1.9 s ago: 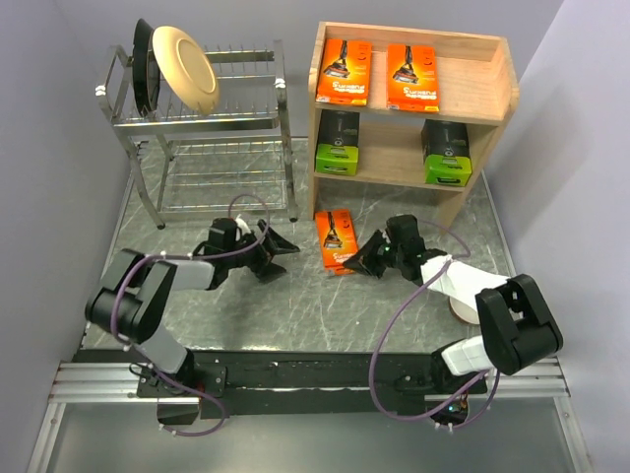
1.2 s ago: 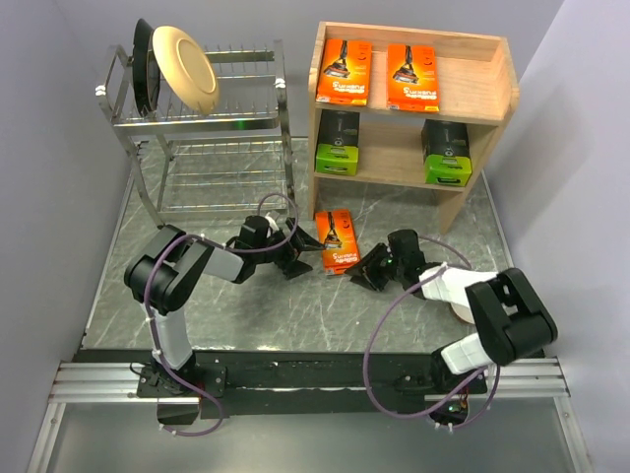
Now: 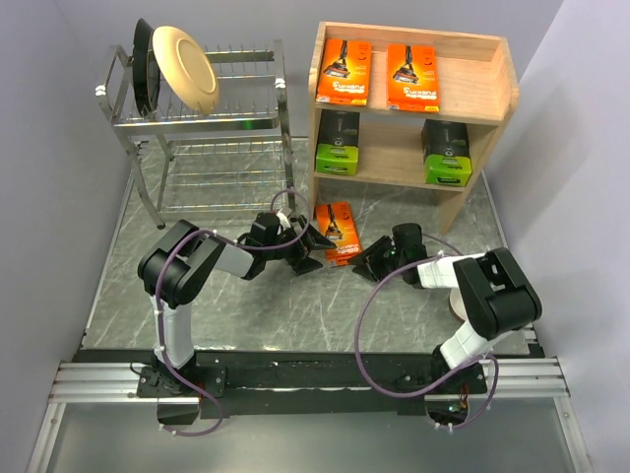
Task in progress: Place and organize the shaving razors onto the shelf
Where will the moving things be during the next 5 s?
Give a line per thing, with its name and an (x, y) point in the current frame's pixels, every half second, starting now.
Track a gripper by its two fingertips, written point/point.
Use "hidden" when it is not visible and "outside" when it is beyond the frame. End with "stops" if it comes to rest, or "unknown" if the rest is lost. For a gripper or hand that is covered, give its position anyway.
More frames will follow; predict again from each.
orange razor box: (339, 234) (338, 233) (338, 233) (339, 235) (340, 237) (340, 240) (338, 238) (336, 234) (335, 232) (336, 231) (348, 225)
robot's left gripper: (322, 265)/(335, 247) (322, 265)/(336, 247) (327, 264)/(338, 246) (329, 264)/(337, 253) (331, 260)/(334, 254) (327, 263)/(330, 258) (328, 261)/(331, 256) (326, 256)/(328, 250) (323, 253)/(325, 247) (313, 258)/(321, 237) (272, 254)/(282, 238)
robot's right gripper: (349, 259)/(354, 268) (348, 257)/(348, 257) (346, 256)/(346, 256) (347, 259)/(347, 259) (347, 256)/(352, 265) (354, 260)/(358, 270) (350, 254)/(354, 268) (347, 249)/(351, 263) (345, 246)/(347, 255) (350, 242)/(352, 249) (373, 239)/(377, 241)

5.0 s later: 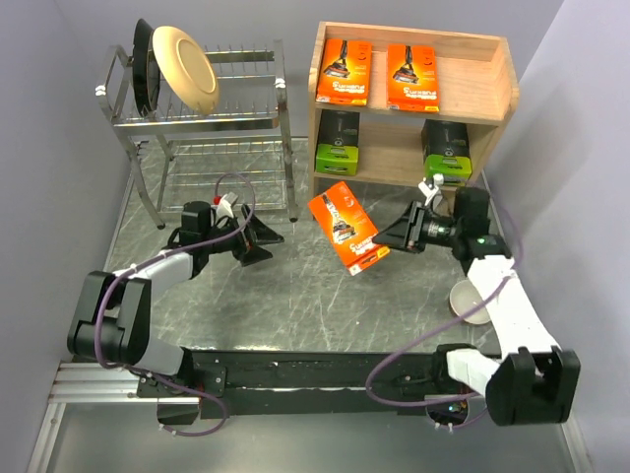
orange razor box: (348, 228) (360, 169) (459, 86) (486, 83) (477, 87) (471, 95) (471, 97) (470, 97) (469, 95) (474, 92) (476, 92)
robot's right gripper: (373, 239)/(376, 241) (398, 186)/(400, 184) (495, 114)/(497, 119) (508, 107)/(509, 115) (491, 111)/(492, 118) (499, 111)/(499, 125) (496, 116)/(495, 129) (492, 122)/(491, 133) (490, 119)/(489, 127) (500, 115)/(499, 123) (506, 111)/(503, 123)

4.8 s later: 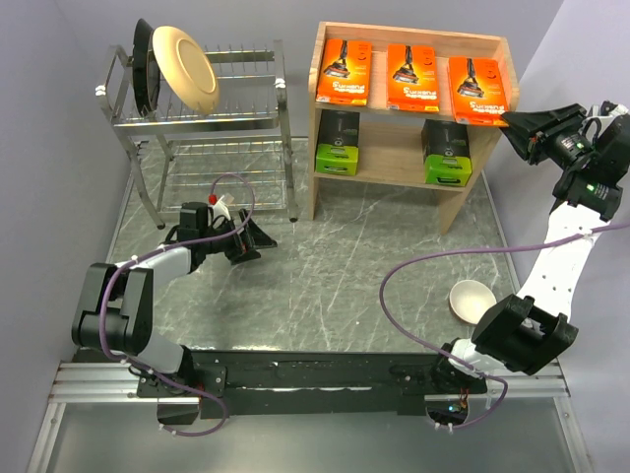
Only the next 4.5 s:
orange razor box: (477, 92) (473, 92) (468, 91) (462, 89) (464, 89) (466, 89) (472, 91) (476, 91) (477, 88) (476, 86)
robot's left gripper: (261, 255)/(276, 243) (261, 255)/(276, 244) (261, 257)/(276, 245) (261, 256)/(277, 245) (264, 258)/(280, 247) (264, 258)/(281, 247) (266, 258)/(283, 249) (270, 259)/(288, 251) stops
robot's right gripper: (505, 114)/(503, 123) (504, 113)/(502, 125) (488, 118)/(487, 125) (496, 115)/(495, 119) (502, 112)/(499, 122) (487, 114)/(486, 118) (488, 120)/(488, 120) (494, 122)/(494, 122) (494, 117)/(494, 117) (508, 107)/(505, 138)

